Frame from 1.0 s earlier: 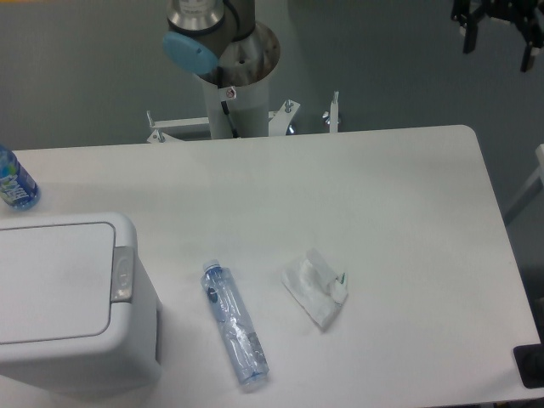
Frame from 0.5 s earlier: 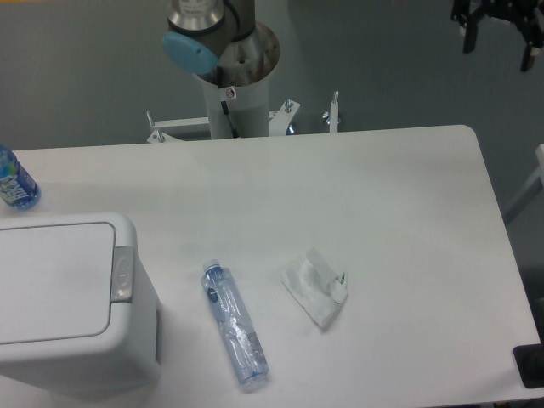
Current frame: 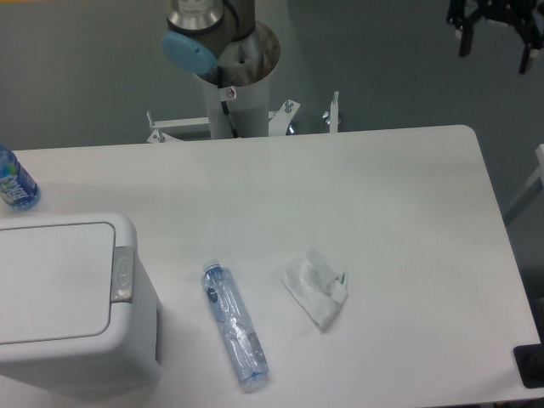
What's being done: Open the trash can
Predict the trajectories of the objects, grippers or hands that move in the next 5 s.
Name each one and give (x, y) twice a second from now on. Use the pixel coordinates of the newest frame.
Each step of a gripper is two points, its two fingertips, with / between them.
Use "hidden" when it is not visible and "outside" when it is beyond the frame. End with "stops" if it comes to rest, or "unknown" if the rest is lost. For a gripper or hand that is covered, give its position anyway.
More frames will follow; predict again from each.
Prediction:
gripper: (529, 66)/(470, 52) (510, 89)/(445, 79) (447, 136)/(379, 131) (356, 182)/(291, 177) (291, 215)/(228, 204) (255, 255)/(189, 249) (233, 274)/(167, 266) (211, 283)/(144, 273) (202, 284)/(135, 273) (197, 284)/(130, 273) (197, 286)/(130, 275)

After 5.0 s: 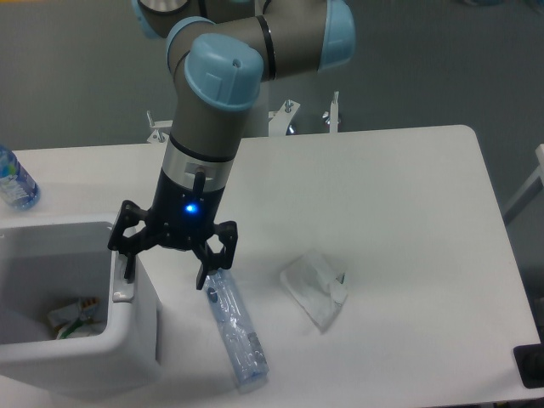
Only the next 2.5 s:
gripper: (197, 286)/(130, 275) (197, 285)/(129, 275) (245, 283)/(172, 277) (379, 252)/(305, 258) (435, 225)/(367, 231) (440, 194)/(378, 191)

